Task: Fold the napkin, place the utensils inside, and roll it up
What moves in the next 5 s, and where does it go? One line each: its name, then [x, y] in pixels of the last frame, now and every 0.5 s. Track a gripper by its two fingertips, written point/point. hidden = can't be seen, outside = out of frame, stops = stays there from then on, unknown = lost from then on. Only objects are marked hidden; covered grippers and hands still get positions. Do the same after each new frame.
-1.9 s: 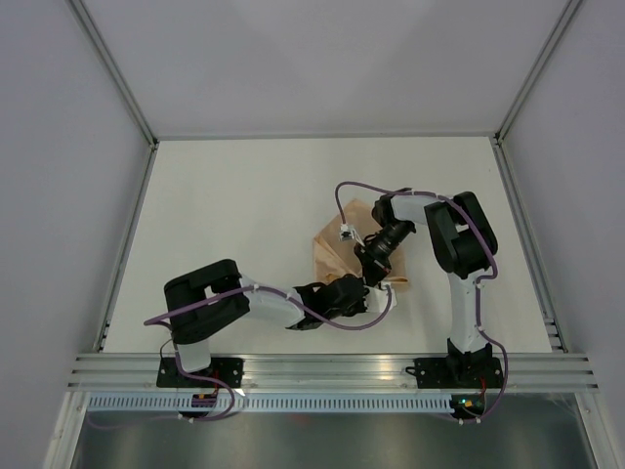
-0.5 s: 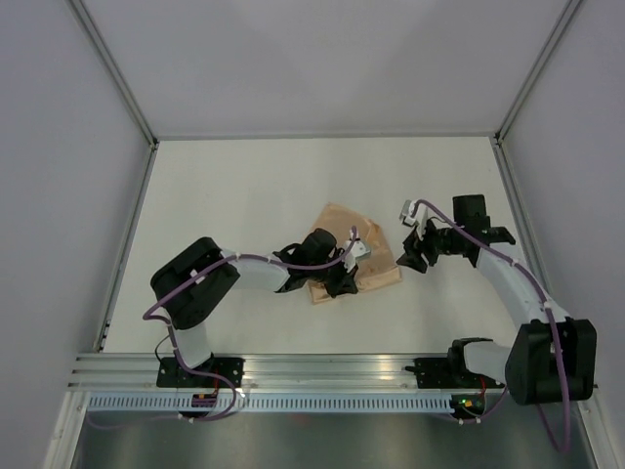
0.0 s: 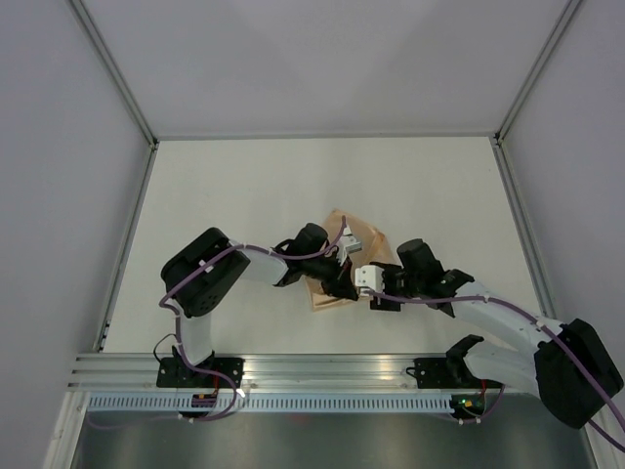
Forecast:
robot's left gripper: [357, 297]/[357, 297] [359, 301]/[359, 301] [359, 302]/[359, 302] [358, 301]/[358, 301] [352, 291]/[356, 297] [312, 246]/[328, 252] [275, 222]/[294, 226] [316, 250]/[333, 266] [356, 285]/[363, 308] [353, 290]/[358, 312] [352, 291]/[354, 302]
robot's right gripper: [372, 301]/[372, 278] [366, 306]/[364, 288] [364, 303]/[362, 290] [362, 301]/[362, 299] stops

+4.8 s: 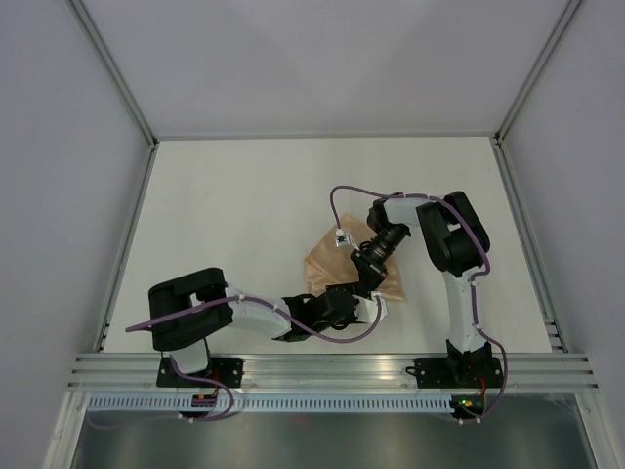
robot's left gripper: [350, 287]/[354, 304] [355, 294]/[356, 298] [357, 293]/[358, 296] [354, 297]/[355, 299] [353, 299]/[354, 301] [353, 300]/[354, 302] [352, 297]/[353, 301] [327, 270]/[336, 278] [302, 236]/[319, 246] [340, 267]/[351, 287] [354, 283]/[359, 304]
robot's right gripper: [362, 298]/[362, 298] [364, 298]/[364, 298] [366, 291]/[366, 286] [382, 251]/[387, 240] [370, 288]/[372, 267] [361, 305]/[360, 288] [360, 300]/[360, 299] [358, 299]/[358, 299] [358, 296]/[358, 296] [361, 297]/[361, 297] [362, 299]/[362, 299]

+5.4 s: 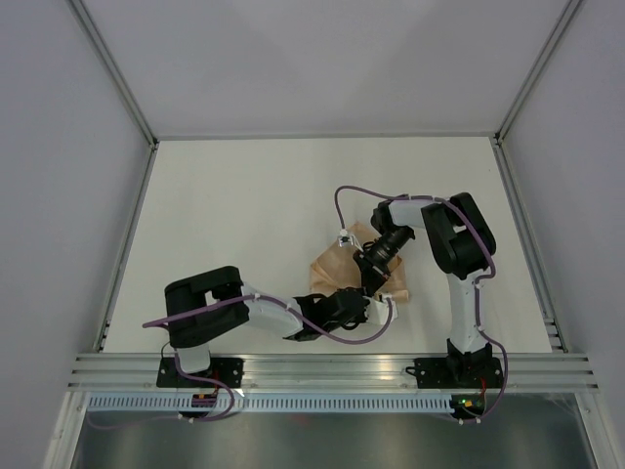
robot's left gripper: [361, 291]/[363, 300] [363, 291]/[364, 298] [361, 289]/[363, 295] [361, 292]/[362, 296] [359, 296]/[360, 299] [359, 299]/[360, 301] [357, 296]/[359, 301] [339, 264]/[347, 273] [294, 228]/[311, 236] [322, 257]/[336, 273] [350, 283]/[358, 304]
robot's right gripper: [363, 298]/[363, 298] [366, 295]/[366, 289] [384, 240]/[390, 229] [386, 279]/[392, 259] [370, 305]/[371, 285] [361, 309]/[361, 290] [360, 301]/[360, 296] stops

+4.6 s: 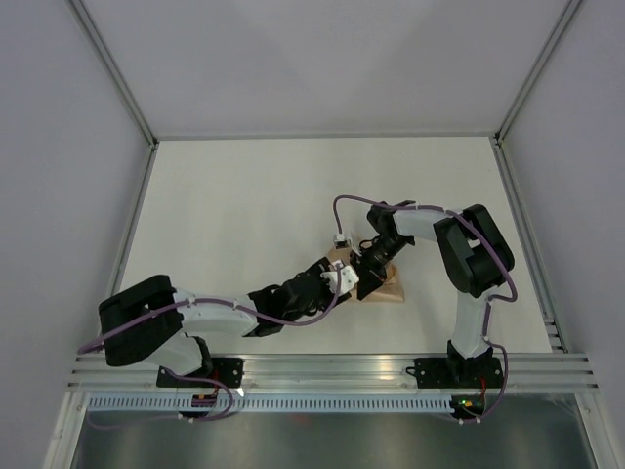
robot's left gripper: [331, 268]/[343, 286] [351, 286]/[358, 307] [355, 294]/[357, 301] [356, 295]/[358, 300] [356, 293]/[357, 298] [359, 293]/[360, 297] [360, 292]/[361, 295] [362, 293]/[363, 295] [362, 293]/[363, 294] [356, 287]/[361, 291] [321, 248]/[330, 250]
robot's right gripper: [359, 298]/[359, 296] [359, 299]/[359, 298] [360, 301]/[360, 299] [363, 296]/[363, 286] [372, 241]/[381, 226] [384, 252]/[394, 235] [383, 286]/[388, 264] [369, 302]/[369, 280] [365, 301]/[365, 286] [364, 295]/[364, 287] [366, 291]/[366, 284]

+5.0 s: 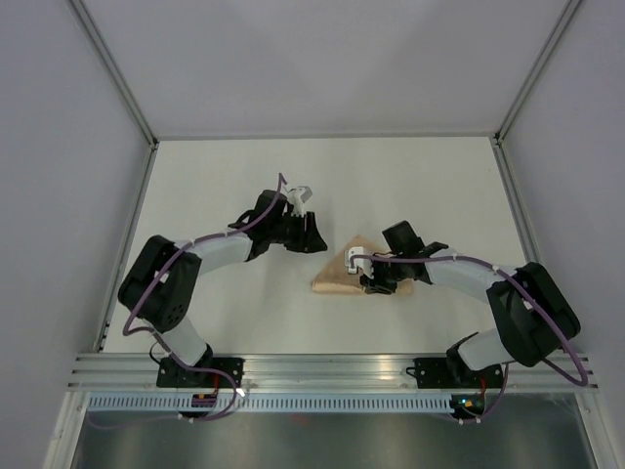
robot's left gripper: [317, 245]/[327, 247] [310, 245]/[323, 254] [350, 270]/[357, 289] [362, 275]/[367, 293] [364, 282]/[365, 287] stops
robot's right gripper: [366, 291]/[366, 284] [365, 286]/[365, 283] [366, 286]/[366, 284] [366, 287]/[366, 284] [366, 286]/[366, 284] [369, 280]/[369, 271] [387, 254]/[391, 242] [391, 273]/[395, 257] [378, 295]/[379, 277] [373, 300]/[373, 282] [369, 293]/[369, 277]

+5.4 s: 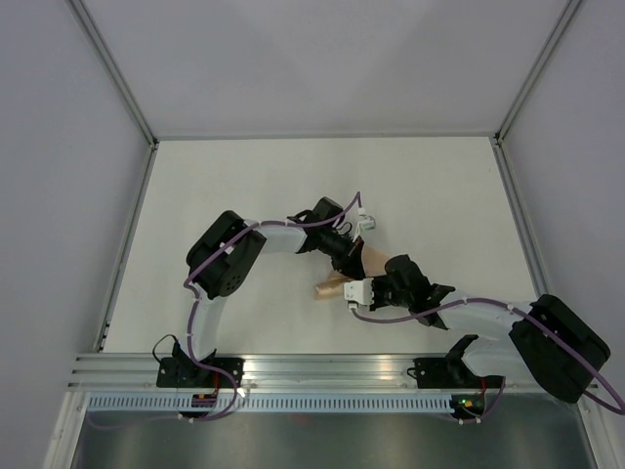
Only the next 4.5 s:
robot's left gripper: [364, 282]/[365, 282] [355, 277]/[359, 283] [323, 253]/[334, 260] [289, 229]/[304, 236] [317, 253]/[331, 267] [347, 264]/[357, 283] [352, 277]/[355, 282] [356, 276]/[358, 280] stops
robot's right gripper: [367, 286]/[367, 281] [363, 285]/[363, 282] [360, 284]/[359, 281] [359, 281]/[358, 278] [358, 279]/[357, 277] [357, 282]/[357, 280] [357, 281]/[357, 280] [362, 278]/[362, 271] [378, 248]/[380, 238] [386, 272]/[390, 256]

